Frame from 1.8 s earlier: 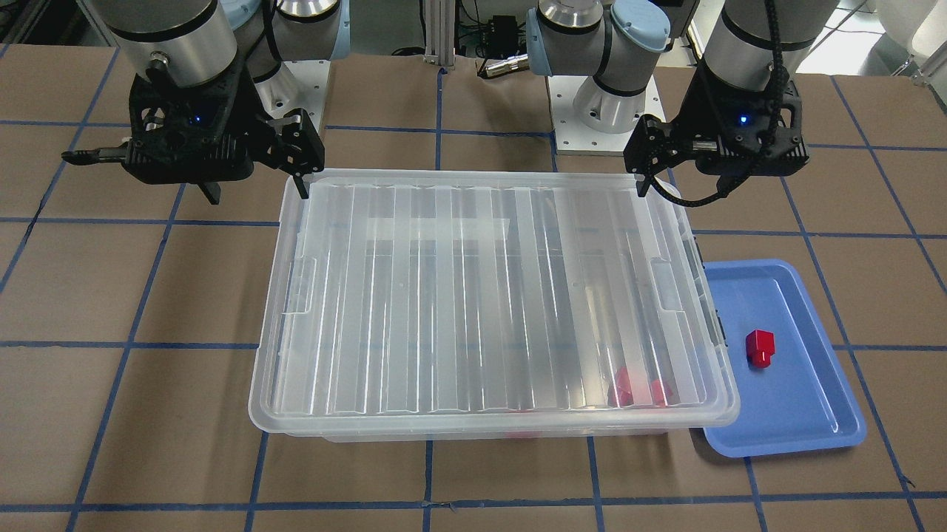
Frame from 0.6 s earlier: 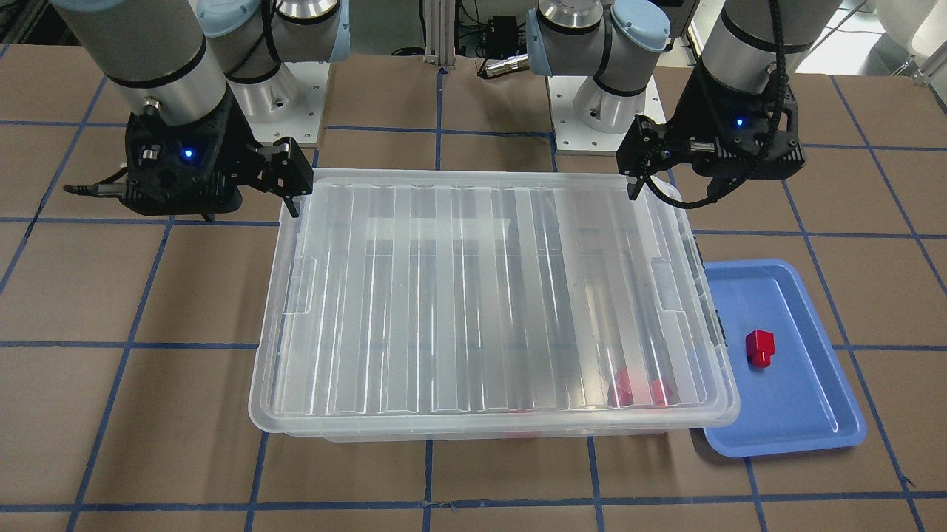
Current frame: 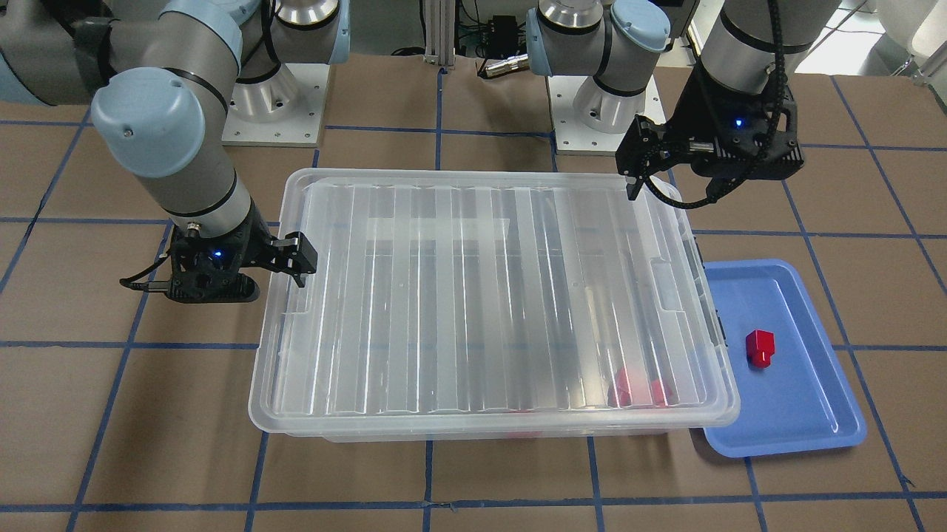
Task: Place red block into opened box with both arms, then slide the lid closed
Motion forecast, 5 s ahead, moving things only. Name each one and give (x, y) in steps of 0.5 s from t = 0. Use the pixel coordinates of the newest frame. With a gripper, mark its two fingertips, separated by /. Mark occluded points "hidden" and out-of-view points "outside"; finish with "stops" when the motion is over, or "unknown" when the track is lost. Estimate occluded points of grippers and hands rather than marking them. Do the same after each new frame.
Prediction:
clear plastic lid: (487, 296) (443, 297) (400, 298) (368, 299) (348, 299) (327, 299) (312, 298) (303, 297) (294, 296) stops
red block: (761, 347) (761, 347) (761, 347) (761, 347) (761, 347) (761, 347) (761, 347) (761, 347) (761, 347) (777, 352) (784, 339)
robot's left gripper: (704, 199)/(632, 197) (704, 198)/(632, 196) (704, 199)/(632, 196) (703, 199)/(631, 196) (726, 205)/(653, 202) (810, 231)/(747, 228) (819, 289)/(763, 280) (808, 328)/(756, 312) (790, 339)/(745, 325) (777, 342)/(759, 336) (815, 339)/(794, 334)
robot's right gripper: (300, 280)/(235, 281) (255, 285)/(189, 284) (191, 287)/(124, 286) (152, 288)/(85, 284) (120, 287)/(53, 278) (116, 286)/(50, 277) (113, 286)/(47, 276) (100, 280)/(32, 269) (84, 273)/(12, 261) (78, 262)/outside (180, 218)/(99, 214)

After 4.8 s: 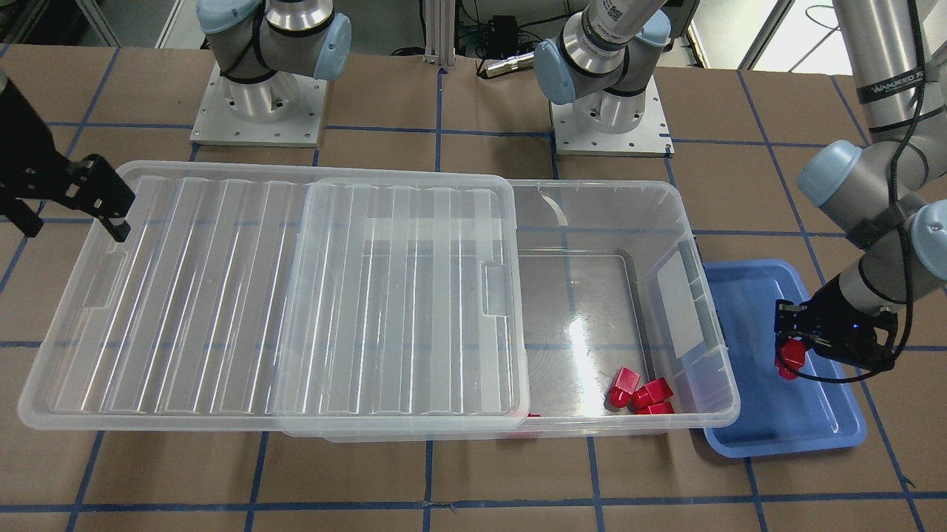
clear plastic lid: (290, 296) (290, 296) (290, 296) (290, 296) (290, 296) (290, 296) (290, 296) (290, 296) (290, 296) (290, 296) (314, 296)
red block: (792, 356) (775, 320) (737, 295) (653, 292) (618, 295) (610, 301) (601, 308) stops
robot's left gripper: (795, 346)/(775, 341) (818, 320)/(796, 313) (732, 274)/(708, 269) (644, 267)/(623, 265) (618, 291)/(599, 288) (608, 301)/(589, 298) (660, 284)/(600, 277) (682, 212)/(609, 202) (686, 195)/(614, 186) stops
robot's right gripper: (121, 238)/(40, 233) (217, 212)/(137, 208) (229, 210)/(150, 205) (230, 210)/(152, 205) (230, 208)/(153, 204) (230, 209)/(152, 204) (182, 213)/(101, 213) (65, 217)/outside (31, 231)/outside (56, 247)/outside (92, 260)/(22, 260)

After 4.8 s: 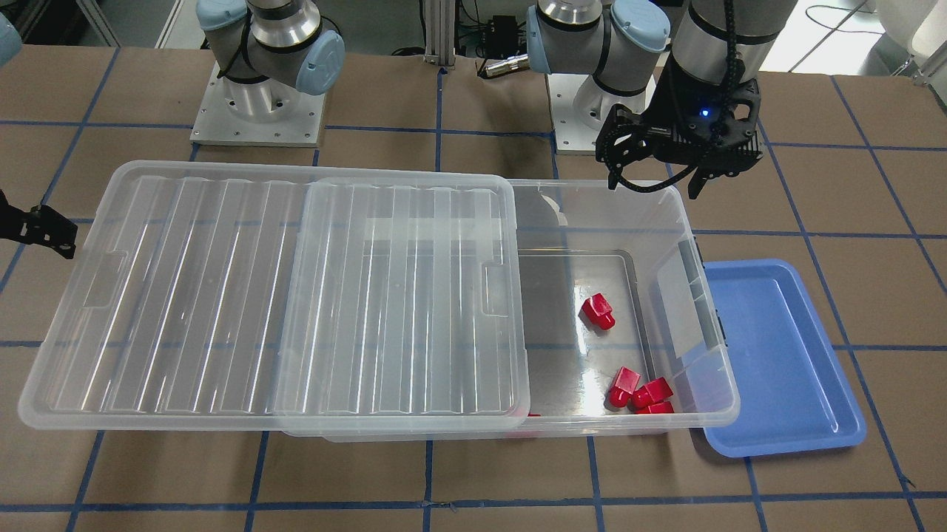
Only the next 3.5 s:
clear plastic lid: (290, 296) (342, 296) (394, 297) (445, 297) stops
robot's right gripper: (69, 253)/outside (123, 266)/(53, 265) (203, 274)/(135, 271) (231, 274)/(163, 270) (209, 268)/(131, 266) (256, 193)/(178, 196) (270, 194)/(195, 199) (269, 194)/(193, 198)

